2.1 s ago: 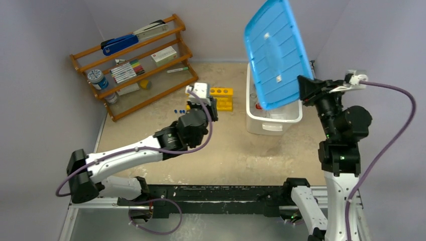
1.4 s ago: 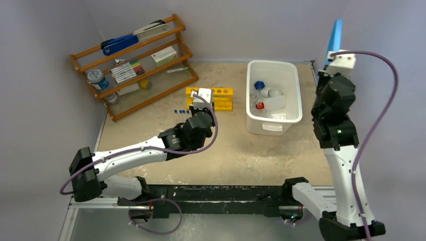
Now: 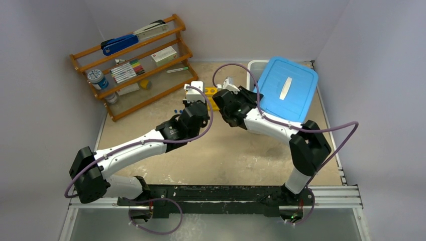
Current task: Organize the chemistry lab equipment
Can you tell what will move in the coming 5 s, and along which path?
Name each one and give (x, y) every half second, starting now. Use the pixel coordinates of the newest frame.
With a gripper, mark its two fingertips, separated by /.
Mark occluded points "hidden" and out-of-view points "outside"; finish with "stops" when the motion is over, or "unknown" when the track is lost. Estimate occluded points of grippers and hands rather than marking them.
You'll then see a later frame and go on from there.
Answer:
blue plastic lid: (285, 89) (285, 89) (292, 88) (292, 85) (287, 82) (285, 81) (290, 76) (302, 56) (260, 61) (267, 68) (269, 75)
white plastic bin with labware: (274, 97) (274, 97) (273, 97) (271, 98) (261, 100) (255, 101) stops
robot's left gripper: (200, 102)/(205, 102) (200, 103)/(204, 104) (199, 103)/(203, 103) (199, 104)/(203, 104) (198, 103)/(203, 104) (201, 105)/(205, 106) (204, 97)/(208, 97) (203, 98)/(207, 98) (211, 100)/(214, 100) (211, 90)/(215, 90) (217, 81)/(218, 78)
robot's right gripper: (258, 97)/(260, 95) (260, 98)/(262, 96) (272, 92)/(274, 91) (274, 87)/(276, 86) (271, 63)/(274, 63) (287, 70)/(290, 70) (276, 63)/(279, 63) (324, 55)/(327, 59) (271, 66)/(274, 69) (290, 77)/(292, 80) (298, 88)/(300, 91)

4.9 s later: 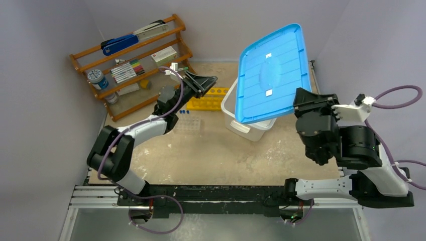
blue plastic lid: (272, 75) (256, 80) (254, 80) (255, 81) (250, 77) (232, 58) (230, 61) (221, 57) (208, 51) (208, 52) (207, 54)
robot's left gripper: (214, 81)/(216, 77) (222, 82)/(218, 79) (224, 87)/(222, 83) (229, 87)/(226, 83) (237, 87)/(235, 85) (220, 73)/(218, 72) (220, 75)/(219, 74) (204, 69)/(203, 67) (194, 65)/(193, 64) (192, 65)/(191, 64) (191, 68)/(191, 67)
robot's right gripper: (297, 88)/(299, 91) (283, 90)/(285, 92) (281, 90)/(284, 93) (283, 91)/(285, 93) (276, 92)/(280, 95) (271, 49)/(293, 64) (278, 58)/(297, 76) (245, 58)/(268, 73) (293, 45)/(299, 68) (298, 42)/(297, 65) (329, 24)/(325, 48)

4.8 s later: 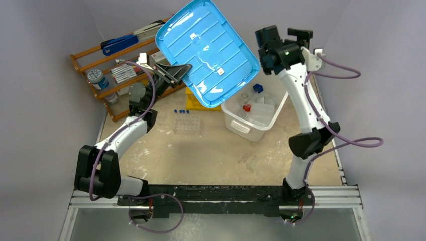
blue plastic lid: (207, 53) (207, 55) (207, 56) (207, 58) (208, 59) (209, 59) (204, 58) (197, 55) (192, 50) (190, 87) (207, 144)
robot's left gripper: (191, 66)/(191, 65) (192, 68)/(192, 67) (192, 72)/(192, 70) (192, 71)/(191, 70) (191, 72)/(191, 71) (195, 71)/(197, 69) (192, 59)/(195, 58) (190, 65)/(193, 63) (182, 62)/(186, 60) (165, 60)/(174, 57) (162, 65)/(171, 61)
robot's right gripper: (309, 31)/(308, 54) (337, 39)/(332, 58) (293, 35)/(306, 58) (283, 32)/(293, 50) (245, 26)/(262, 25) (239, 58)/(250, 54) (205, 95)/(217, 88) (191, 102)/(202, 94) (202, 87)/(202, 87) (210, 84)/(210, 84) (212, 81)/(212, 81)

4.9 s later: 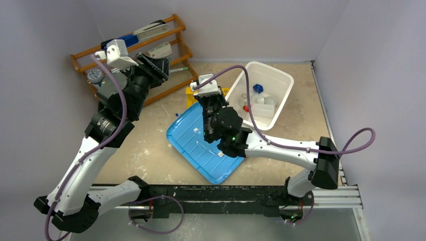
blue plastic lid: (207, 142) (207, 147) (206, 150) (206, 149) (207, 148) (213, 149) (221, 154) (222, 157) (220, 159) (211, 138) (203, 114)
robot's left gripper: (159, 61)/(168, 57) (168, 75)/(177, 72) (164, 96)/(178, 92) (158, 119)/(171, 114) (160, 128)/(173, 122) (126, 106)/(141, 94) (123, 109)/(139, 97) (128, 109)/(145, 98) (126, 104)/(142, 92) (129, 102)/(146, 91) (128, 99)/(145, 87)
robot's right gripper: (213, 78)/(213, 78) (199, 99)/(200, 99) (202, 123)/(204, 122) (204, 125)/(206, 124) (193, 140)/(203, 134) (192, 170)/(202, 165) (201, 168)/(201, 167) (200, 167)/(200, 167) (194, 156)/(194, 156) (189, 149)/(189, 149) (178, 127)/(178, 127)

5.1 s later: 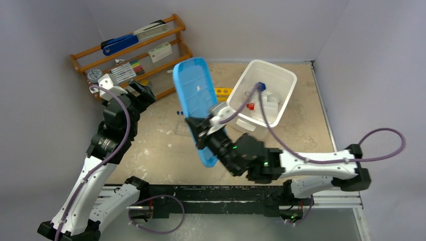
blue plastic lid: (201, 110) (271, 80) (243, 85) (235, 80) (246, 83) (256, 86) (267, 88) (250, 88) (231, 88) (235, 89) (255, 88)
robot's left gripper: (132, 97)/(149, 86) (176, 78)/(188, 75) (209, 72)/(206, 75) (222, 81)/(214, 92) (227, 85)/(218, 97) (215, 93)/(201, 112) (220, 96)/(210, 109) (231, 91)/(221, 103) (235, 89)/(224, 101) (236, 88)/(225, 100) (223, 93)/(215, 104)
robot's right gripper: (187, 116)/(187, 116) (248, 86)/(248, 86) (231, 104)/(231, 104) (233, 123)/(233, 123) (232, 132)/(232, 132) (288, 126)/(288, 126) (288, 115)/(288, 115) (257, 115)/(257, 115) (221, 127)/(221, 127) (224, 128)/(224, 128) (303, 116)/(303, 116)

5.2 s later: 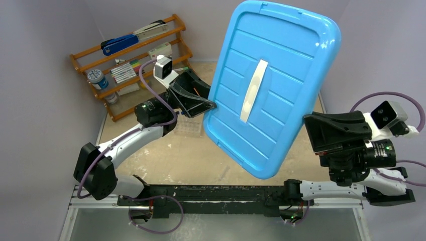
blue plastic lid: (268, 87) (261, 74) (267, 65) (273, 66) (263, 65) (260, 64) (261, 66) (264, 84) (261, 72) (267, 76) (265, 85)
robot's left gripper: (223, 95)/(216, 104) (221, 91)/(219, 93) (231, 76)/(229, 77) (239, 73)/(237, 73) (237, 72)/(236, 71) (235, 71)/(234, 70) (239, 72)/(240, 71) (242, 86)/(243, 85) (238, 74)/(239, 73) (242, 76)/(242, 75) (243, 87)/(244, 85)
robot's right gripper: (299, 110)/(299, 110) (291, 91)/(292, 84) (266, 98)/(268, 97) (263, 109)/(275, 108) (255, 127)/(268, 130) (251, 141)/(263, 144) (268, 130)/(279, 135) (265, 126)/(277, 130) (264, 127)/(276, 130) (259, 125)/(271, 127) (264, 114)/(274, 116)

